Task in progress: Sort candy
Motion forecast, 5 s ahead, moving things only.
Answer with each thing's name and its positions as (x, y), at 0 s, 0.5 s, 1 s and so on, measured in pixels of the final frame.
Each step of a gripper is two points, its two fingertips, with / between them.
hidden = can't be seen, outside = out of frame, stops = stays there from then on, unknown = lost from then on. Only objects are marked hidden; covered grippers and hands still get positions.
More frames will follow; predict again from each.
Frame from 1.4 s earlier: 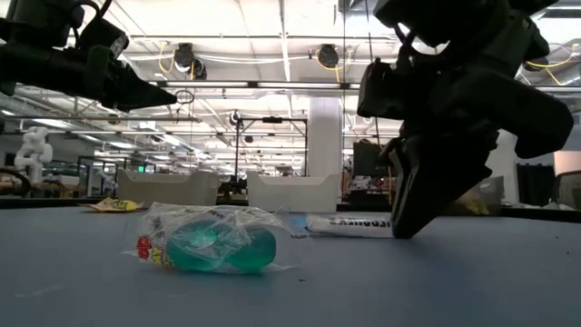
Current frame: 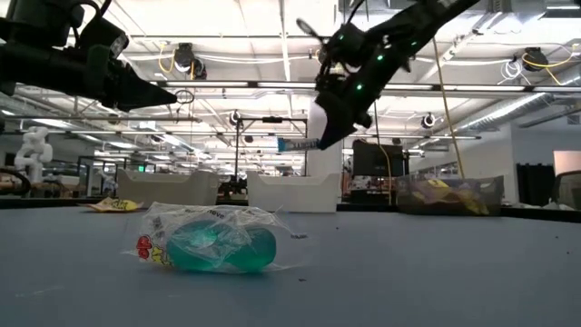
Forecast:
teal candy in clear wrapper: (218, 239) (218, 239) (218, 239) (218, 239) (218, 239) (218, 239) (218, 239) (218, 239) (230, 242) (279, 235) (271, 224)
robot's left gripper: (176, 99)/(175, 99) (175, 99)/(175, 99) (175, 99)/(175, 99) (180, 106)/(180, 106) (196, 121)/(196, 120) (198, 132)/(198, 132) (164, 173)/(151, 169) (187, 224)/(124, 206) (184, 239)/(100, 221) (205, 217)/(204, 216) (240, 143)/(240, 142)
robot's right gripper: (321, 147)/(321, 147) (312, 176)/(312, 176) (302, 177)/(304, 177) (299, 161)/(300, 161) (319, 130)/(319, 130) (345, 114)/(345, 114) (336, 100)/(336, 100) (333, 98)/(333, 98) (337, 93)/(337, 93) (339, 92)/(339, 92) (338, 97)/(338, 97)

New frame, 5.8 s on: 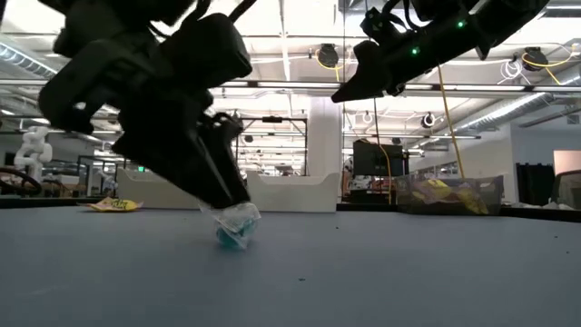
teal candy in clear wrapper: (234, 225) (236, 216) (225, 161) (194, 143) (168, 165) hidden hidden hidden hidden hidden hidden
yellow candy packet: (113, 205) (113, 205) (113, 205) (113, 205) (113, 205) (113, 205) (113, 205) (113, 205) (113, 205) (113, 205) (130, 205)
robot's left gripper: (243, 199)/(225, 200) (254, 234)/(234, 241) (236, 160)/(236, 160) (188, 128)/(188, 128) (162, 160)/(162, 161) (163, 170)/(163, 172) (167, 156)/(167, 161) (156, 148)/(149, 150) (135, 183)/(120, 189) (123, 207)/(110, 215) (121, 212)/(120, 212)

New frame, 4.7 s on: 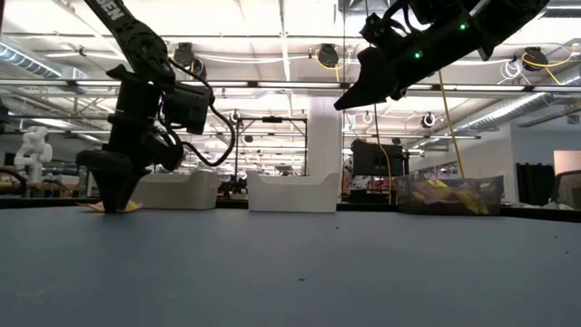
yellow candy packet: (113, 205) (145, 203) (196, 185) (224, 161) (225, 158) (232, 162) (277, 143) (330, 119) (429, 144) (436, 164) (443, 181)
robot's left gripper: (120, 212)/(110, 217) (137, 201)/(137, 201) (184, 161)/(183, 161) (209, 137)/(209, 137) (210, 129)/(210, 129) (224, 133)/(219, 131) (235, 118)/(230, 114) (222, 102)/(217, 98) (210, 84)/(207, 80) (208, 87)/(206, 82) (208, 89)/(205, 85)
robot's right gripper: (336, 107)/(336, 107) (336, 107)/(336, 107) (325, 104)/(324, 104) (268, 124)/(270, 129) (232, 156)/(236, 158) (234, 158)/(234, 158) (261, 150)/(262, 150) (327, 118)/(327, 118) (425, 141)/(425, 141) (431, 162)/(431, 162) (437, 174)/(444, 176)

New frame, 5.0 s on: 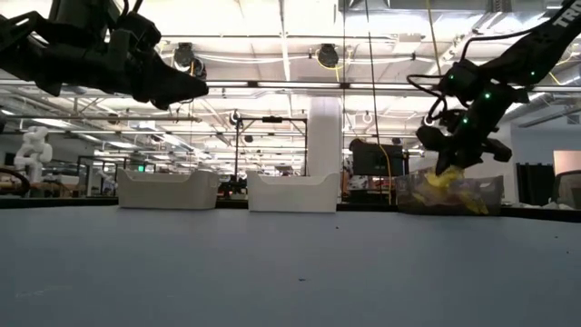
yellow candy packet: (443, 181) (444, 191) stops
robot's left gripper: (208, 89)/(205, 85) (208, 90)/(205, 86) (205, 88)/(203, 84) (194, 90)/(191, 87) (181, 87)/(178, 83) (170, 91)/(168, 86) (158, 96)/(157, 95) (158, 98)/(158, 97) stops
robot's right gripper: (437, 174)/(444, 176) (433, 170)/(442, 171) (436, 184)/(437, 184) (410, 139)/(410, 139) (390, 121)/(390, 121) (422, 108)/(422, 108) (441, 109)/(441, 109) (444, 100)/(444, 100) stops

